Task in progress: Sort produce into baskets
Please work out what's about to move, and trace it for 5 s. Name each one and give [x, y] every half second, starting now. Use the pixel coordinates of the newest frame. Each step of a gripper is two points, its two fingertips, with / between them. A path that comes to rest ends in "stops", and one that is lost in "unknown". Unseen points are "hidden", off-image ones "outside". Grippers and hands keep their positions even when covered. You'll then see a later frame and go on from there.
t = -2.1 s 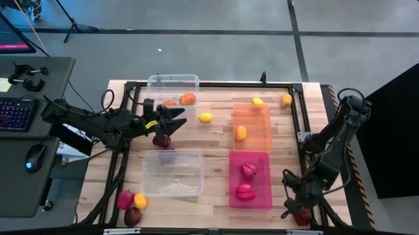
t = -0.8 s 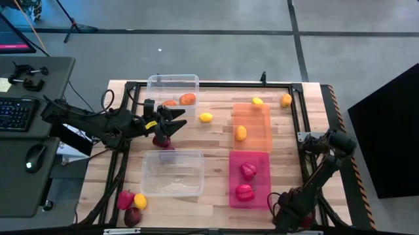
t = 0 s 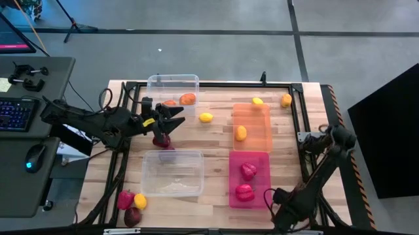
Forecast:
dark red onion: hidden hidden [191, 165] [188, 155] [187, 178] [164, 174] [169, 173] stops
robot's left gripper: [184, 108]/[184, 118] [182, 107]/[182, 117] [169, 110]/[169, 120] [168, 115]/[170, 126] [167, 113]/[169, 124] [159, 106]/[170, 114] [158, 130]/[168, 142] [152, 133]/[164, 142] [156, 133]/[165, 144] [158, 129]/[166, 142] [158, 129]/[167, 141]
robot's right gripper: [294, 214]/[302, 202] [231, 181]/[236, 167] [185, 172]/[186, 157] [181, 163]/[185, 148] [177, 168]/[181, 153] [197, 146]/[199, 131] [218, 144]/[225, 128] [219, 143]/[228, 127] stops

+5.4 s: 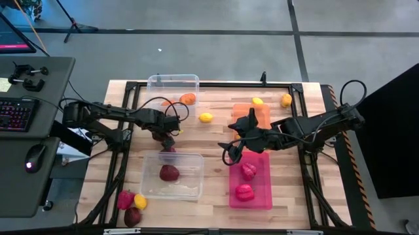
dark red onion: [160, 136] [164, 149] [167, 162] [171, 175] [175, 177] [180, 172] [183, 167] [186, 178] [188, 185] stops
robot's left gripper: [159, 129]/[168, 141] [157, 123]/[165, 132] [169, 145]/[171, 154] [170, 171]/[173, 181] [175, 174]/[176, 187] [181, 168]/[182, 181] [184, 163]/[186, 176] [180, 162]/[184, 176] [172, 176]/[175, 187] [163, 138]/[172, 150] [156, 138]/[168, 146]

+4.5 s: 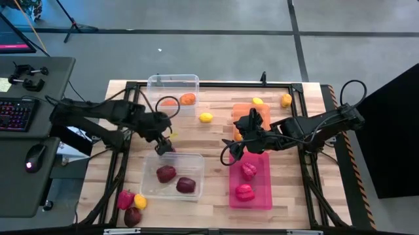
dark red onion: [166, 174] [166, 174] [166, 174] [166, 174] [166, 175] [165, 177] [165, 177] [165, 177] [164, 179] stops
purple onion: [168, 153] [168, 153] [168, 153] [165, 153] [161, 154] [157, 154] [155, 153] stops
robot's left gripper: [163, 138]/[172, 150] [156, 138]/[168, 146] [156, 144]/[170, 151] [158, 148]/[171, 155] [154, 146]/[165, 155] [152, 146]/[163, 156] [152, 139]/[162, 150] [155, 132]/[166, 142] [149, 144]/[160, 155] [145, 146]/[156, 157] [148, 141]/[158, 151]

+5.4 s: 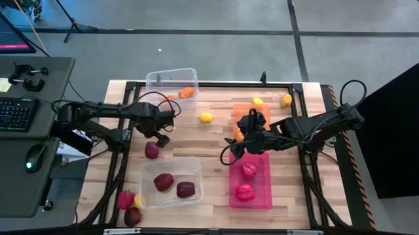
purple onion: [152, 150] [150, 150] [148, 151] [146, 151] [143, 151] [156, 125] [177, 158] [169, 173] [176, 183] [180, 178] [179, 179]
robot's left gripper: [148, 135]/[160, 145] [147, 144]/[161, 151] [144, 144]/[157, 152] [143, 145]/[156, 151] [142, 146]/[153, 152] [155, 118]/[166, 122] [181, 152]/[186, 161] [164, 175]/[172, 184] [166, 169]/[176, 182] [163, 154]/[171, 166] [163, 167]/[171, 181]
robot's right gripper: [226, 138]/[237, 124] [226, 136]/[237, 122] [227, 136]/[238, 122] [227, 136]/[238, 122] [227, 136]/[238, 122] [227, 136]/[238, 122] [228, 138]/[239, 123] [228, 137]/[239, 123] [228, 137]/[239, 123] [236, 132]/[246, 118] [239, 137]/[250, 124]

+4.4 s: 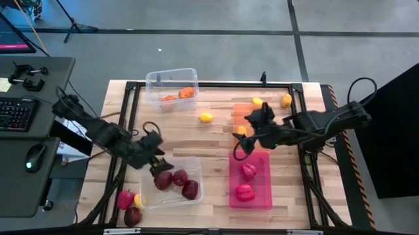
yellow lemon: [206, 117] [206, 117] [206, 117] [206, 117] [206, 117] [206, 117] [206, 117] [206, 117] [217, 117] hidden hidden
robot's left gripper: [165, 155]/[173, 167] [162, 165]/[170, 179] [165, 160]/[173, 173] [165, 136]/[169, 153] [166, 106]/[177, 118] [169, 104]/[181, 116] [171, 104]/[180, 119] [171, 104]/[180, 119] [170, 104]/[181, 118] stops
robot's right gripper: [233, 133]/[244, 119] [240, 137]/[250, 123] [234, 141]/[246, 129] [207, 119]/[220, 111] [200, 113]/[212, 110] [198, 120]/[209, 114] [199, 121]/[209, 114] [200, 122]/[210, 116] [214, 119]/[220, 111] [247, 114]/[256, 109] [246, 122]/[255, 119]

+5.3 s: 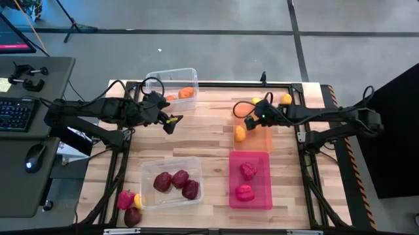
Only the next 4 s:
yellow lemon: [257, 102] [257, 102] [257, 102] [259, 102] [260, 101] [258, 97] [262, 123] [259, 129] [258, 132]
robot's right gripper: [245, 121]/[257, 117] [250, 101]/[263, 101] [250, 97]/[263, 96] [251, 105]/[263, 102] [256, 102]/[261, 101] [253, 94]/[256, 92] [260, 130]/[264, 129] [254, 126]/[263, 123] [266, 89]/[280, 86]

